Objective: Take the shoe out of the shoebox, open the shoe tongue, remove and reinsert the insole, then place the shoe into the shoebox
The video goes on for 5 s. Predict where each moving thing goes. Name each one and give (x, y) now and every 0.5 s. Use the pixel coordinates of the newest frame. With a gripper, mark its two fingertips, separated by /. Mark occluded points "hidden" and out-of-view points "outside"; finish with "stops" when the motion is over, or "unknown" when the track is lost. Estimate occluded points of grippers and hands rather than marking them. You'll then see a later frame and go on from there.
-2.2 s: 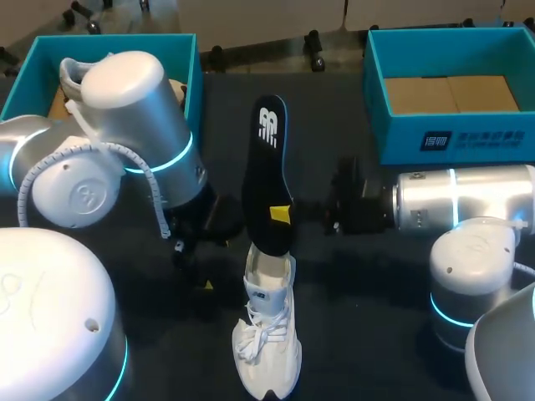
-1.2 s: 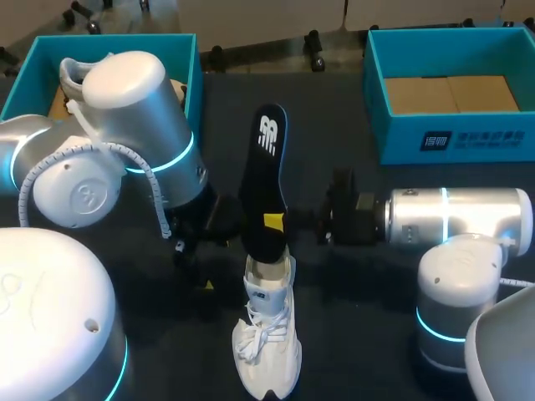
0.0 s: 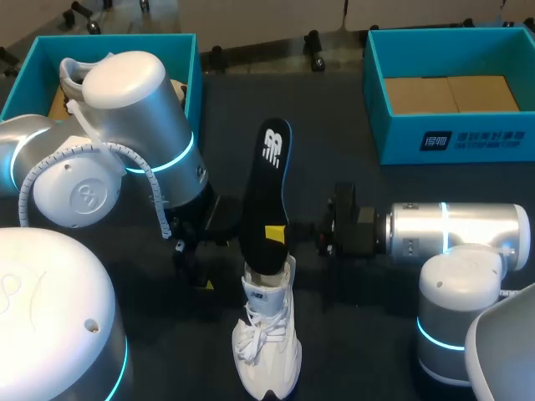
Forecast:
black insole with white logo: (267, 200) (266, 206) (266, 213) (265, 220) (264, 228) (263, 232) (264, 230) (267, 229) stops
robot's right gripper: (266, 232)/(267, 231) (267, 238)/(267, 237) (268, 243)/(269, 242) (266, 251)/(266, 250) (263, 262)/(263, 261) (261, 263)/(262, 263) (260, 262)/(261, 258) (258, 254)/(260, 250) (260, 245)/(261, 241) (262, 238)/(262, 236) (264, 242)/(264, 241)

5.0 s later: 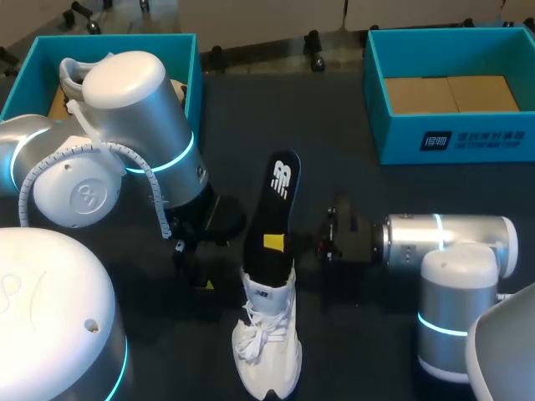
black insole with white logo: (270, 231) (266, 241) (265, 249) (265, 251) (267, 250) (268, 250) (268, 251) (266, 260) stops
robot's right gripper: (264, 242)/(264, 241) (259, 254)/(260, 253) (257, 257)/(258, 257) (257, 264)/(257, 263) (255, 256)/(257, 252) (260, 250)/(262, 246) (261, 249)/(262, 248) (258, 261)/(258, 260) (254, 264)/(255, 263) (253, 256)/(254, 254) (256, 255)/(258, 251)

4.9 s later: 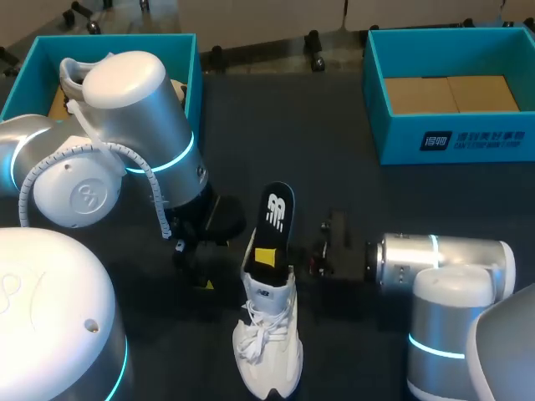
black insole with white logo: (267, 262) (267, 263) (267, 263) (265, 272) (265, 275) (267, 274) (267, 277) (267, 277) (267, 277) (267, 283) (267, 284)
robot's right gripper: (256, 255)/(258, 252) (260, 248)/(260, 247) (260, 248)/(260, 248) (253, 259)/(254, 258) (253, 265)/(253, 264) (254, 257)/(258, 252) (261, 251)/(263, 250) (263, 250)/(264, 249) (263, 250)/(264, 249) (263, 258)/(264, 258) (260, 257)/(263, 255)

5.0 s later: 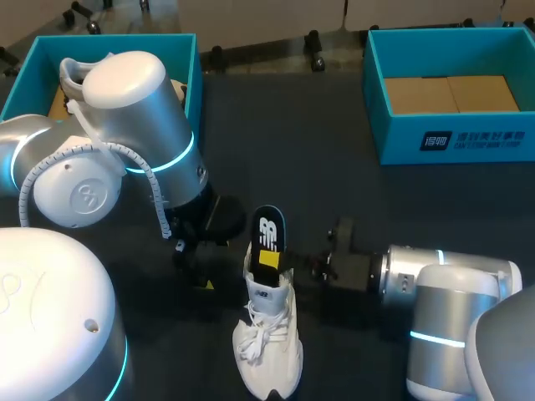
black insole with white logo: (267, 284) (267, 284) (267, 287) (266, 289) (266, 291) (267, 291) (267, 298) (265, 302) stops
robot's right gripper: (260, 257)/(263, 255) (266, 249)/(268, 247) (267, 255)/(268, 254) (261, 263)/(262, 263) (260, 254)/(265, 252) (272, 249)/(273, 249) (264, 264)/(265, 264) (257, 258)/(265, 258) (265, 248)/(270, 248) (267, 258)/(267, 258) (261, 256)/(267, 256)

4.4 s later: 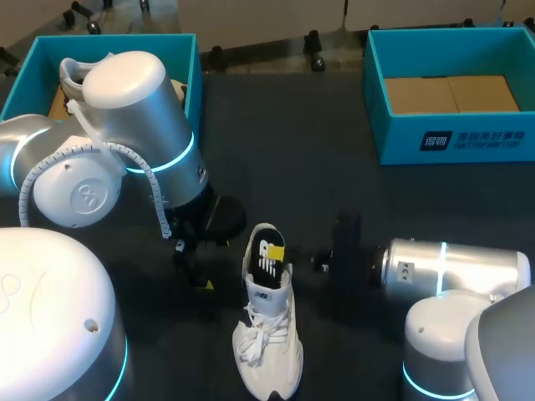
robot's left gripper: (222, 248)/(208, 286) (222, 248)/(208, 286) (222, 248)/(208, 286) (222, 248)/(208, 286) (222, 248)/(208, 286) (216, 235)/(205, 273) (206, 194)/(185, 226) (199, 191)/(178, 224) (182, 169)/(160, 199) (174, 168)/(147, 197) (166, 157)/(136, 185)
robot's right gripper: (268, 254)/(269, 254) (263, 259)/(266, 259) (266, 247)/(272, 246) (266, 256)/(267, 256) (262, 251)/(272, 251) (267, 241)/(288, 237) (279, 234)/(303, 230) (282, 228)/(307, 223) (292, 225)/(322, 221) (297, 227)/(336, 226) (277, 236)/(323, 229)

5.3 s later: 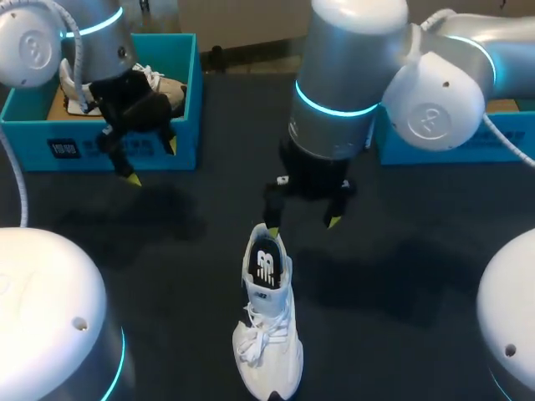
robot's left gripper: (169, 155)/(139, 183) (154, 140)/(117, 165) (154, 137)/(117, 160) stops
robot's right gripper: (276, 233)/(323, 225) (258, 243)/(306, 234) (260, 249)/(278, 246) (260, 250)/(260, 250) (263, 256)/(263, 256) (271, 259)/(271, 259) (276, 259)/(276, 259) (275, 259)/(275, 259) (267, 256)/(267, 256) (267, 244)/(267, 244) (266, 258)/(266, 258)

